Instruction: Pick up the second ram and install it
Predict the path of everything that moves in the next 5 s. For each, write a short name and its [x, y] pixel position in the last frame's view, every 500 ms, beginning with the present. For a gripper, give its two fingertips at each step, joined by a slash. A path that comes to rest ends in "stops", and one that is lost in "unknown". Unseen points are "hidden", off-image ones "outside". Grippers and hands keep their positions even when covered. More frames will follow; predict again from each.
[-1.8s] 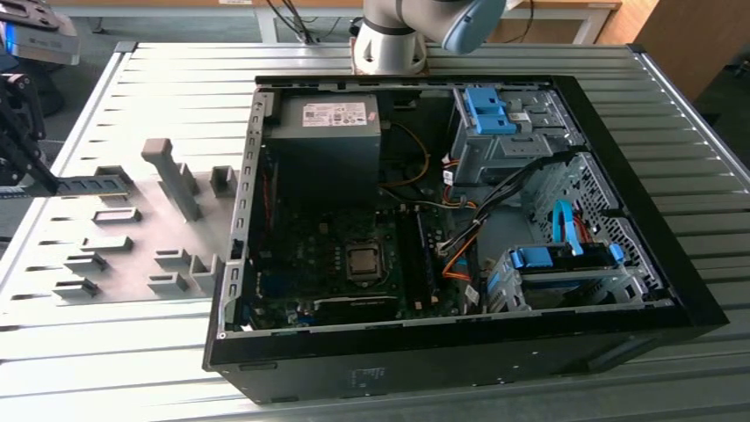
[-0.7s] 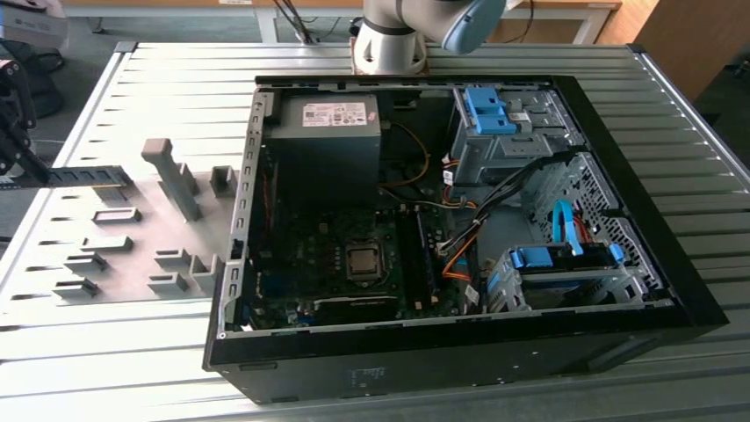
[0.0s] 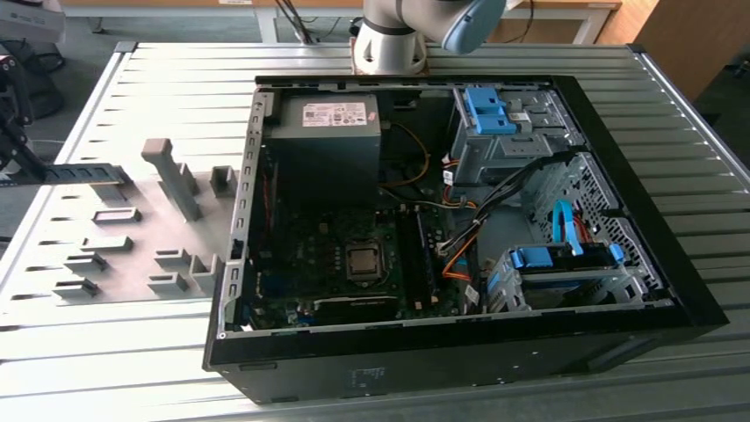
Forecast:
blue RAM stick: [37, 175] [32, 169] [26, 164] [21, 159] [17, 155] [12, 151] [7, 146] [1, 141] [0, 132] stops
gripper: [38, 179]/[37, 182] [33, 174]/[31, 177] [28, 168]/[26, 171] [24, 164]/[22, 168] [22, 162]/[20, 165] [18, 159]/[16, 162] [13, 153]/[11, 156] [8, 148]/[6, 151] outside outside outside

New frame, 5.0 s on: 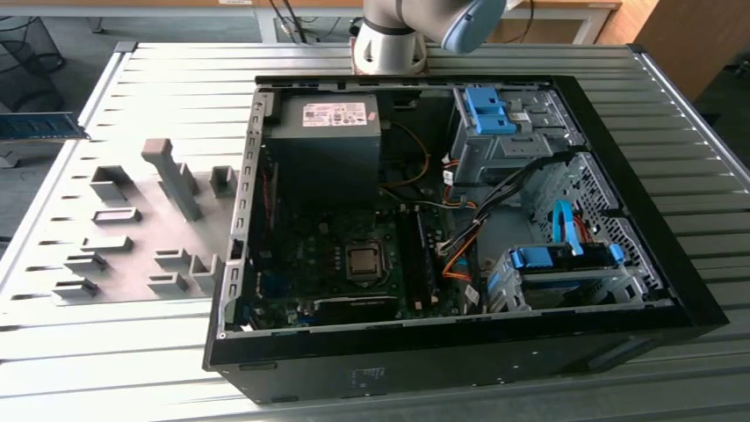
blue RAM stick: [0, 127] [1, 127] [2, 127] [3, 127] [6, 127] [9, 127] [13, 127] [17, 127] [21, 127] [26, 127] [31, 127]
gripper: outside outside [4, 135]/[2, 138] [9, 135]/[7, 138] [12, 135]/[10, 138] [14, 135]/[12, 138] [17, 135]/[15, 138] [21, 135]/[19, 138] [26, 135]/[24, 138] [32, 135]/[30, 138] [36, 135]/[34, 138]

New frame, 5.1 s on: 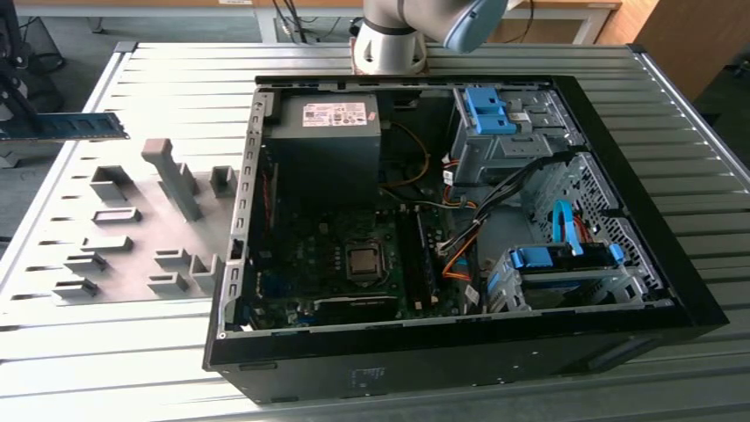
blue RAM stick: [32, 127] [32, 127] [34, 127] [39, 126] [44, 126] [48, 125] [52, 125] [55, 125] [59, 125] [63, 125] [67, 125]
gripper: [36, 135]/[34, 138] [36, 135]/[34, 138] [37, 135]/[35, 138] [43, 135]/[41, 138] [48, 135]/[46, 138] [51, 134]/[49, 138] [55, 134]/[53, 138] [58, 134]/[57, 137] [62, 134]/[61, 137] [65, 134]/[64, 137] [69, 134]/[67, 137]

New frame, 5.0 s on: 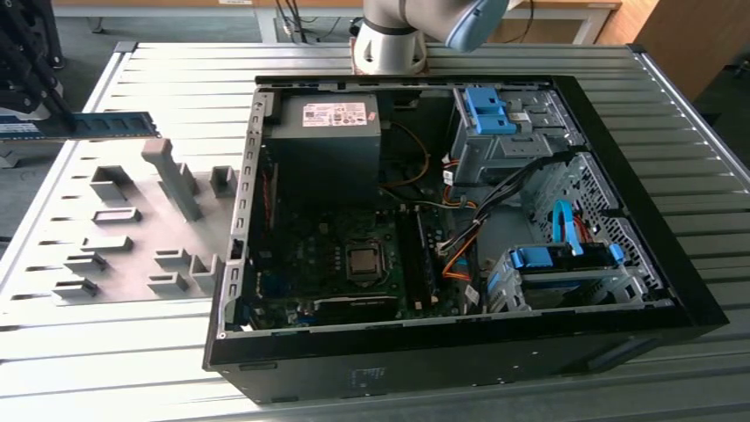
blue RAM stick: [67, 125] [71, 125] [75, 125] [79, 125] [83, 125] [87, 125] [91, 125] [94, 125] [99, 125] [102, 124] [106, 124]
gripper: [69, 134]/[67, 137] [73, 134]/[72, 137] [78, 134]/[76, 137] [81, 134]/[80, 137] [84, 134]/[83, 137] [88, 134]/[86, 137] [91, 134]/[90, 137] [95, 134]/[94, 137] [99, 134]/[98, 137] [103, 134]/[101, 137] [105, 134]/[104, 137]

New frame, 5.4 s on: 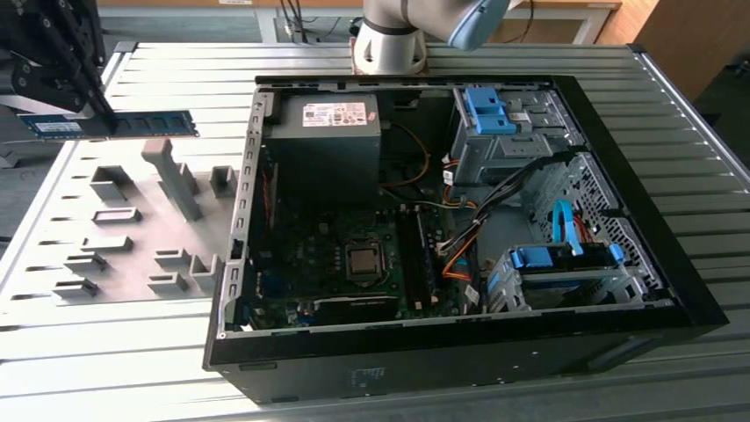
blue RAM stick: [109, 124] [115, 124] [121, 124] [128, 124] [135, 124] [143, 124] [150, 123] [156, 123] [163, 123] [169, 123] [176, 122]
gripper: [109, 134]/[108, 137] [115, 133]/[113, 137] [120, 133]/[119, 136] [126, 133]/[125, 136] [133, 133]/[132, 136] [141, 133]/[140, 136] [148, 133]/[147, 136] [154, 133]/[153, 136] [161, 133]/[159, 136] [166, 133]/[165, 136] [173, 132]/[172, 135]

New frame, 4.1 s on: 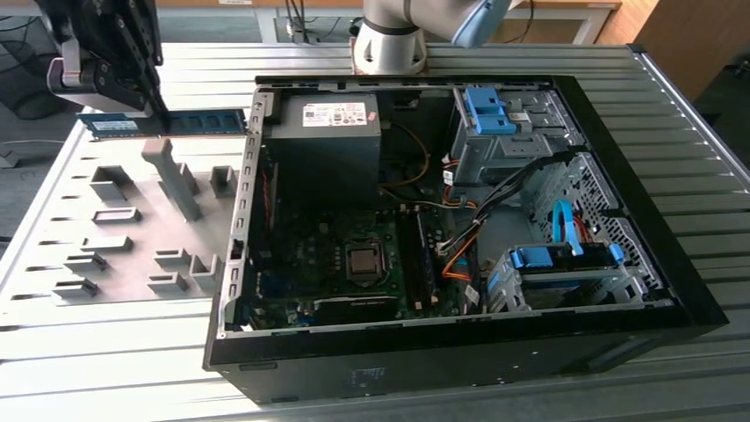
blue RAM stick: [164, 123] [171, 123] [177, 122] [184, 122] [194, 122] [203, 122] [213, 122] [223, 122] [237, 122] [251, 121] [265, 121]
gripper: [162, 133]/[161, 136] [168, 133]/[167, 136] [174, 132]/[173, 135] [181, 132]/[180, 135] [189, 132]/[188, 135] [197, 132]/[196, 135] [204, 132]/[203, 135] [218, 132]/[217, 135] [236, 131]/[235, 134] [250, 131]/[249, 134] [261, 131]/[260, 134]

